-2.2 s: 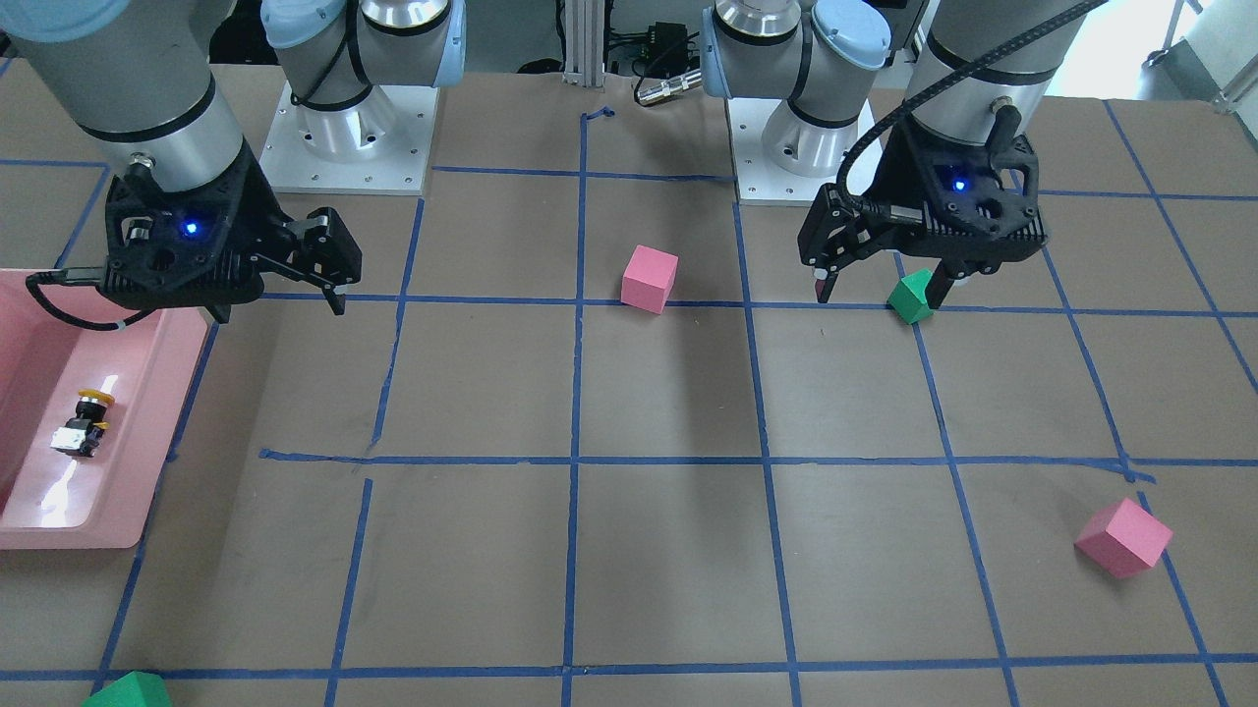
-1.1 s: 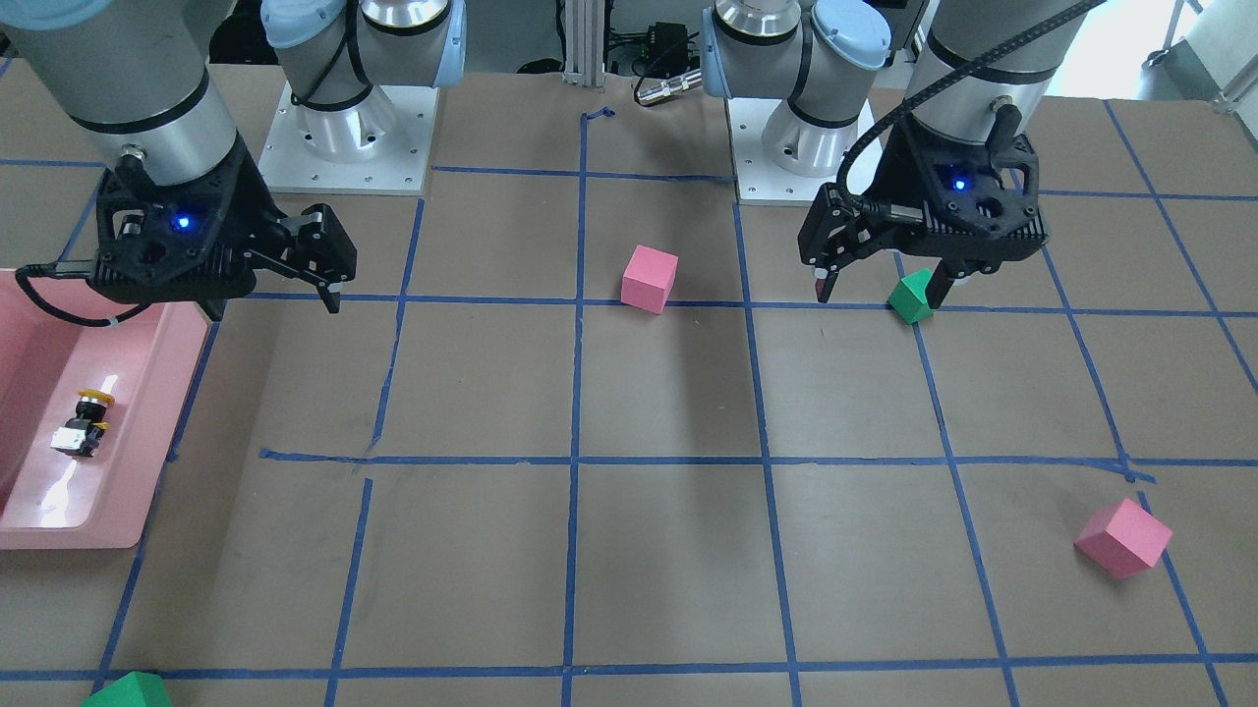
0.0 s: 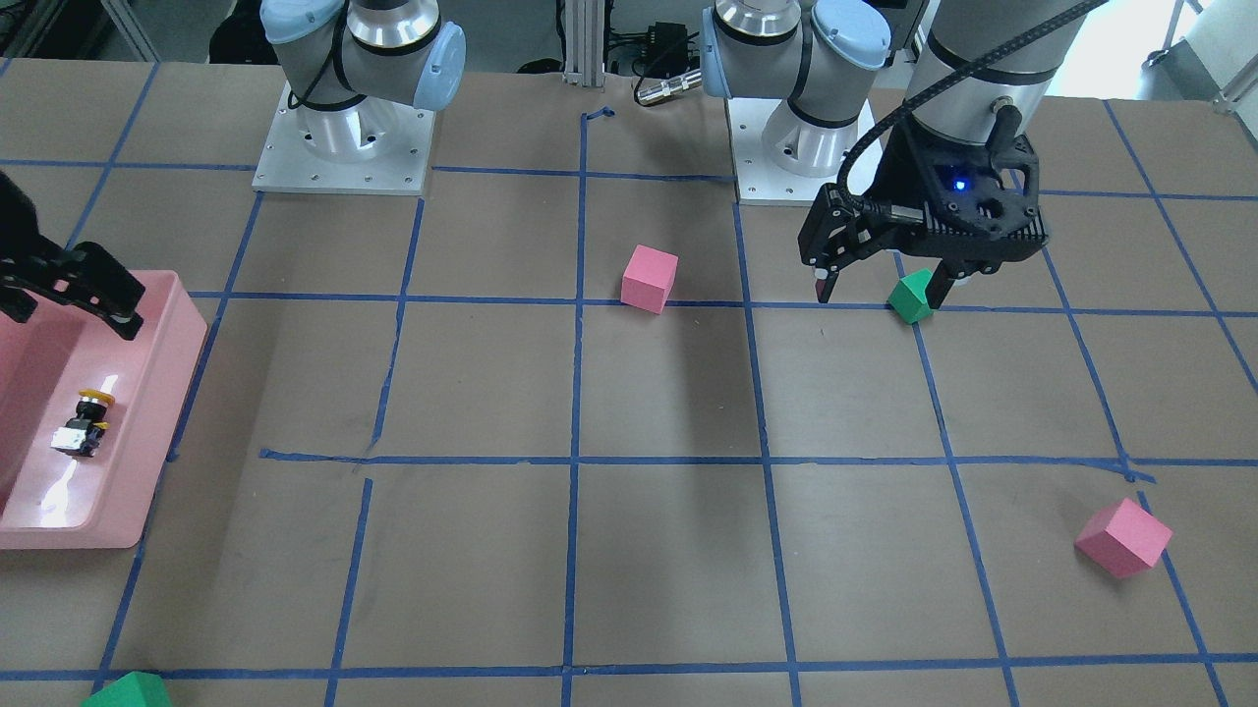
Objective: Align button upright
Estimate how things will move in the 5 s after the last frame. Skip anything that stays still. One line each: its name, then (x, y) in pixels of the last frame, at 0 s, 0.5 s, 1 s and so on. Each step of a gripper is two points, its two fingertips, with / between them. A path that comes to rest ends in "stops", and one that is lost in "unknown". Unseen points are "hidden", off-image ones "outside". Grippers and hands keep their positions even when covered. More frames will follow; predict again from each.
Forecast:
yellow-capped black push button: (83, 424) (83, 424) (83, 424) (83, 424) (83, 424) (83, 424) (83, 424) (80, 424) (58, 425) (49, 429) (113, 449)
robot's right gripper: (134, 329)/(35, 314) (44, 349)/outside (95, 361)/(18, 337) (99, 381)/(25, 359) (104, 386)/(31, 371) (110, 387)/(35, 380) (109, 398)/(34, 391) (115, 401)/(46, 395) (104, 402)/(72, 399) (61, 400)/(27, 396) (11, 393)/outside

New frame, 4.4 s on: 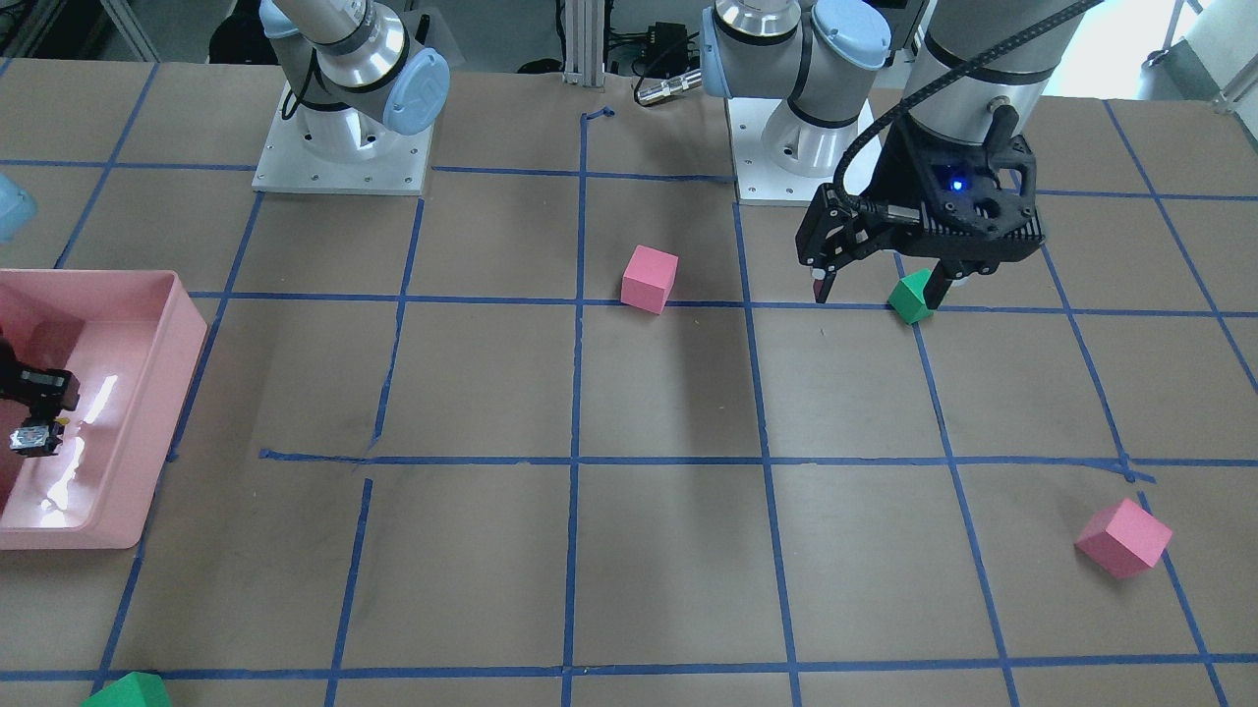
yellow-capped black push button: (39, 426) (103, 446) (166, 466) (265, 484) (397, 501) (530, 517) (600, 526) stops
robot's left gripper: (922, 303)/(821, 298) (921, 303)/(821, 298) (921, 302)/(821, 298) (921, 302)/(821, 297) (922, 302)/(821, 298) (923, 302)/(822, 298) (926, 303)/(825, 299) (926, 303)/(825, 299) (924, 303)/(824, 299) (906, 312)/(810, 308) (858, 393)/(774, 395)
robot's right gripper: (70, 402)/(36, 398) (15, 393)/outside (93, 421)/(51, 415) (380, 457)/(343, 450) (549, 489)/(517, 483) (599, 497)/(568, 493) (610, 500)/(579, 496) (630, 500)/(559, 494) (565, 451)/(483, 447) (382, 373)/(287, 368) (290, 341)/(193, 326)

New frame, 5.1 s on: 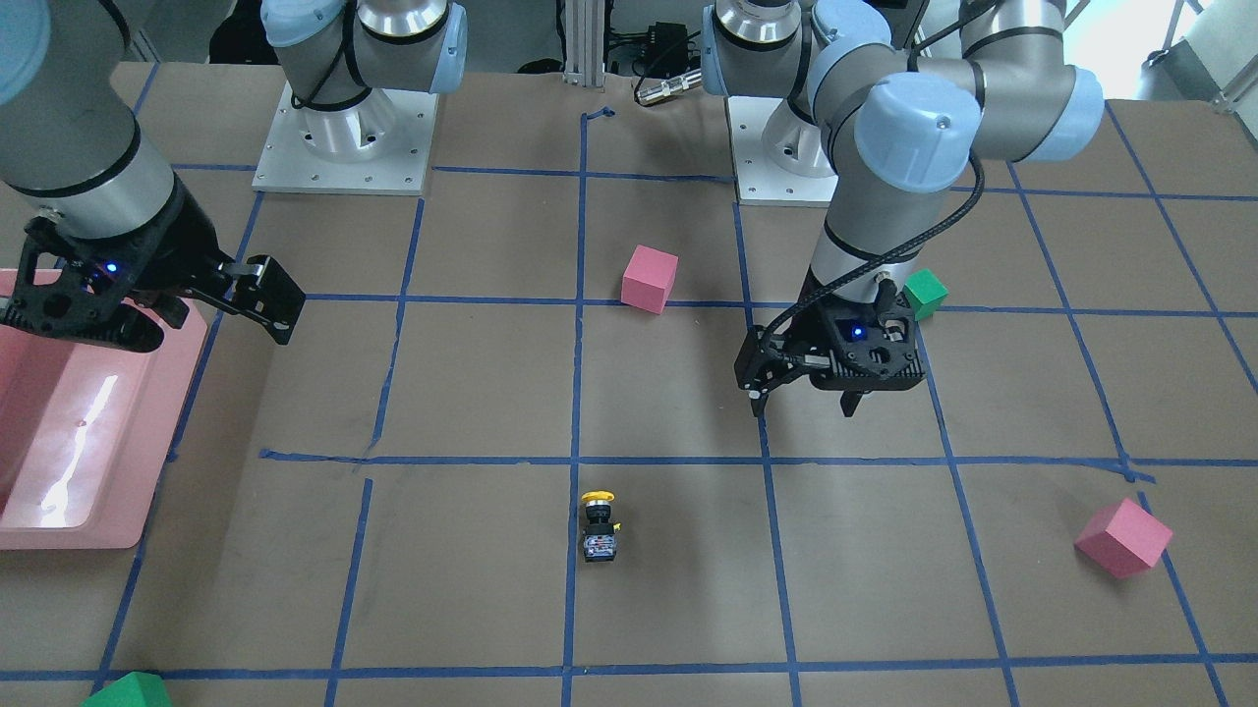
yellow-capped black push button: (600, 526) (600, 526) (600, 526) (600, 526) (600, 526) (600, 526) (600, 524) (601, 519) (601, 515) (588, 472) (575, 433)
robot's left gripper: (839, 411)/(757, 412) (752, 464)/(672, 460) (669, 469)/(594, 461) (639, 471)/(569, 466) (629, 489)/(567, 485) (623, 510)/(561, 506) (611, 515)/(572, 513) (604, 516)/(573, 513) (609, 501)/(576, 499) (602, 435)/(570, 437) (581, 418)/(553, 431)
robot's right gripper: (285, 334)/(188, 319) (306, 312)/(208, 299) (362, 298)/(263, 292) stops

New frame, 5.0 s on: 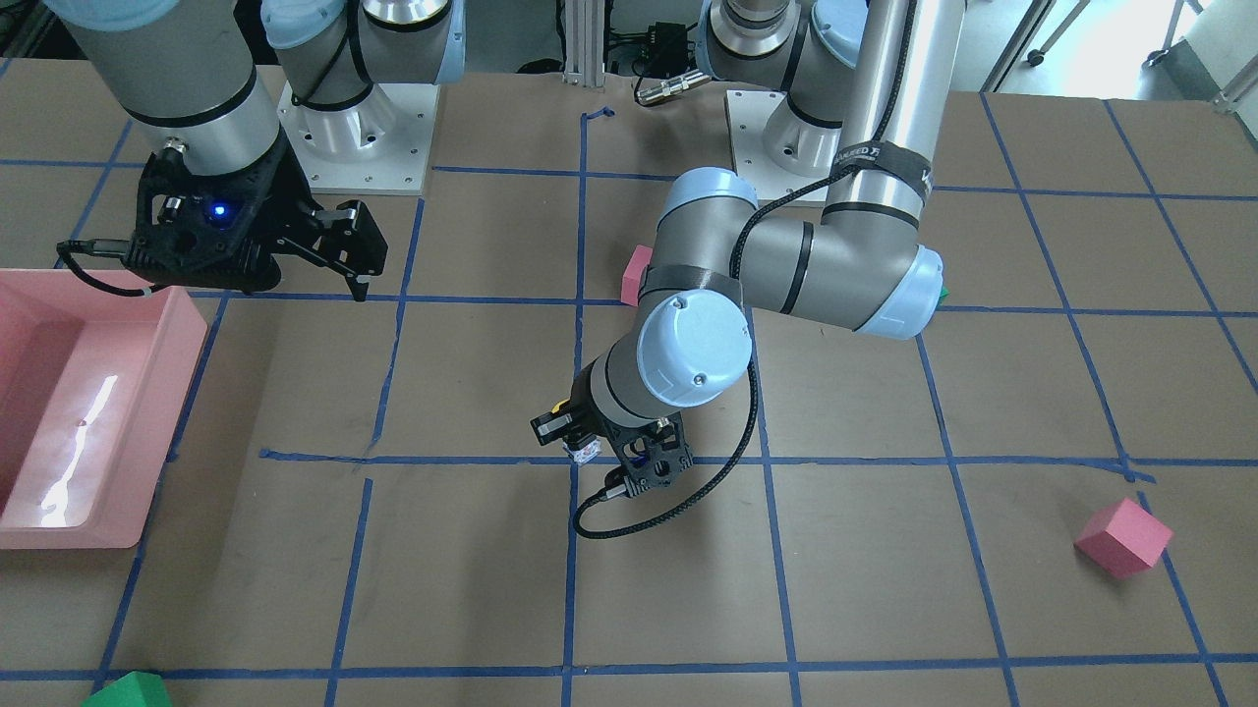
yellow-capped black push button: (576, 432) (566, 446) (557, 459) (563, 457) (569, 455) stops
robot's left gripper: (581, 418)/(554, 431) (574, 438)/(550, 456) (562, 444)/(539, 463) (589, 446)/(568, 465) (575, 438)/(554, 459) (593, 429)/(553, 465) (621, 423)/(562, 457) (741, 427)/(667, 427) (891, 373)/(798, 360) (970, 300)/(862, 295) (906, 286)/(807, 286)

